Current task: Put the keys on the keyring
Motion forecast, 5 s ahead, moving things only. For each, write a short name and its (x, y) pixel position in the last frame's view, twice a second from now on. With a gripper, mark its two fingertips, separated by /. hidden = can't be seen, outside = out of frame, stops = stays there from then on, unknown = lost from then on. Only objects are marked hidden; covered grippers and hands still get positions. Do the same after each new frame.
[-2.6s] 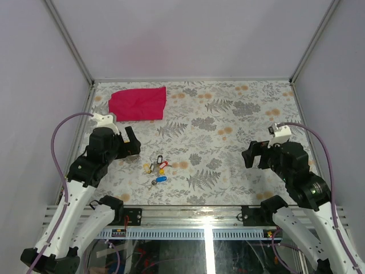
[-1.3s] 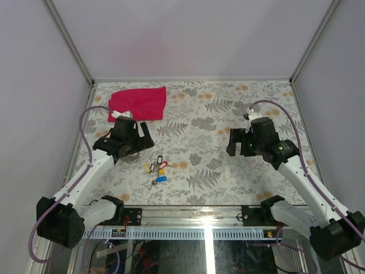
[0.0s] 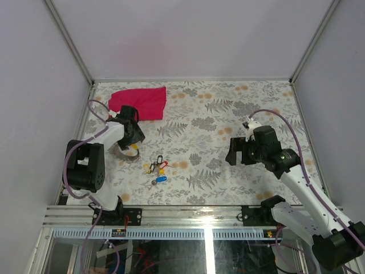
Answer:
large metal keyring with yellow grip: (128, 151) (127, 150) (126, 150) (156, 145) (187, 160) (201, 169) stops
robot's left gripper: (128, 147)/(139, 140) (131, 149)/(138, 144) (134, 146)/(137, 145) (164, 141)/(167, 141) (196, 157)/(199, 157) (204, 161)/(214, 162) (180, 152)/(191, 153) (166, 148)/(180, 151) (161, 150)/(176, 154) stops
robot's right gripper: (227, 159)/(244, 157) (227, 159)/(244, 157) (226, 159)/(244, 157) (227, 159)/(244, 157) (237, 150)/(257, 150) (246, 146)/(265, 149) (232, 153)/(248, 153) (212, 149)/(222, 150) (201, 153)/(208, 154) (201, 153)/(205, 154) (202, 153)/(202, 153)

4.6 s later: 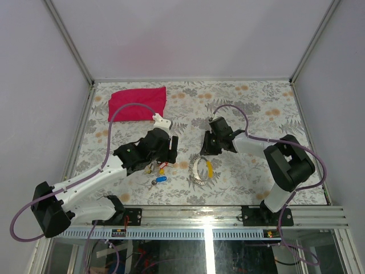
large metal keyring with yellow grip: (201, 171) (202, 170) (201, 165) (201, 156) (200, 148) (203, 148) (203, 147) (203, 146) (202, 149) (201, 149) (199, 147)
robot's left gripper: (162, 150)/(176, 154) (162, 151)/(176, 154) (160, 143)/(173, 146) (164, 128)/(178, 135) (179, 127)/(188, 135) (184, 128)/(192, 136) (187, 130)/(195, 137) (190, 129)/(197, 137) (193, 130)/(199, 136) (197, 135)/(200, 139) (199, 139)/(199, 139)
robot's right gripper: (201, 153)/(204, 154) (202, 153)/(202, 153) (204, 143)/(204, 143) (205, 132)/(205, 132) (203, 134)/(203, 134) (201, 134)/(201, 134) (200, 134)/(200, 134) (200, 134)/(200, 134) (200, 135)/(200, 135) stops

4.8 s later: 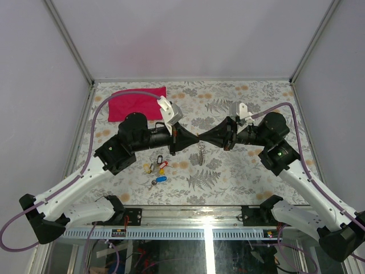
large metal keyring with yellow grip: (201, 149) (197, 145) (198, 153) (199, 161) (199, 160) (199, 153) (195, 158) (191, 168) (195, 168) (192, 163) (192, 167)
robot's left gripper: (199, 138)/(199, 139) (198, 141)/(198, 141) (198, 142)/(198, 142) (197, 139)/(198, 143) (198, 144)/(199, 148) (201, 147)/(201, 148) (196, 148)/(196, 148) (190, 158)/(190, 158) (191, 159)/(191, 160) stops
robot's right gripper: (198, 137)/(198, 137) (199, 139)/(199, 139) (200, 141)/(200, 141) (200, 145)/(200, 145) (200, 145)/(200, 145) (200, 145)/(200, 145) (207, 155)/(207, 144) (206, 160)/(206, 152) (198, 159)/(198, 153) (193, 160)/(193, 157) (192, 159)/(192, 159)

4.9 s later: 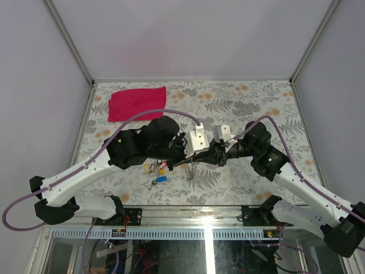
large metal keyring with yellow grip: (191, 166) (194, 170) (196, 160) (199, 159) (199, 154) (201, 153) (202, 158) (203, 154) (204, 160) (203, 164) (196, 157)
robot's left gripper: (191, 160)/(191, 161) (175, 149)/(179, 163) (176, 149)/(183, 162) (175, 146)/(183, 158) (184, 142)/(190, 153) (197, 145)/(199, 152) (202, 147)/(204, 153) (199, 146)/(200, 152) (202, 148)/(203, 152) (205, 149)/(205, 150) (198, 148)/(199, 148)
robot's right gripper: (193, 159)/(193, 159) (195, 158)/(195, 158) (197, 157)/(197, 157) (201, 149)/(201, 149) (202, 148)/(202, 148) (205, 146)/(205, 146) (205, 146)/(205, 146) (205, 147)/(205, 147) (206, 147)/(206, 147) (206, 148)/(206, 148) (209, 153)/(210, 147)

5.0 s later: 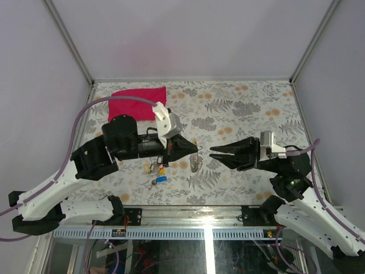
large metal keyring with yellow grip: (196, 156) (194, 159) (190, 163) (196, 172) (197, 174) (197, 172) (196, 165) (197, 161) (202, 160) (201, 158) (201, 157)
robot's left gripper: (198, 148)/(198, 149) (193, 155)/(193, 155) (186, 157)/(186, 157) (192, 166)/(192, 166) (193, 168)/(193, 168) (193, 169)/(193, 169) (189, 161)/(191, 167) (184, 146)/(187, 155) (197, 148)/(200, 157) (205, 152)/(206, 157) (202, 151)/(203, 157)
robot's right gripper: (209, 153)/(210, 148) (207, 159)/(208, 154) (205, 162)/(206, 157) (197, 167)/(197, 162) (197, 169)/(196, 165) (194, 169)/(194, 169) (198, 163)/(198, 163) (202, 154)/(202, 154) (204, 152)/(204, 152) stops

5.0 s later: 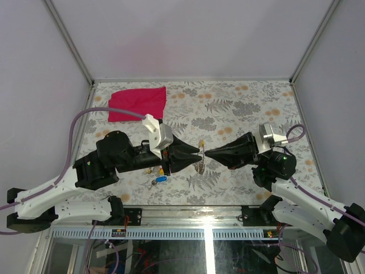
large metal keyring with yellow grip: (201, 157) (204, 163) (204, 162) (203, 162) (203, 167) (201, 169) (199, 172) (202, 168) (205, 165) (206, 163) (210, 161)
robot's left gripper: (201, 151)/(203, 157) (204, 153)/(205, 156) (205, 155)/(206, 155) (202, 156)/(202, 157) (202, 163)/(202, 164) (201, 166)/(201, 166) (201, 166)/(201, 166) (186, 154)/(190, 165) (183, 150)/(188, 160) (183, 149)/(188, 157) (161, 147)/(168, 148)
robot's right gripper: (207, 152)/(207, 152) (207, 152)/(207, 152) (207, 152)/(207, 152) (207, 159)/(207, 154) (204, 163)/(204, 155) (203, 164)/(203, 158) (202, 163)/(202, 163) (205, 158)/(205, 158) (207, 156)/(207, 156) (207, 157)/(207, 157) (211, 153)/(211, 153)

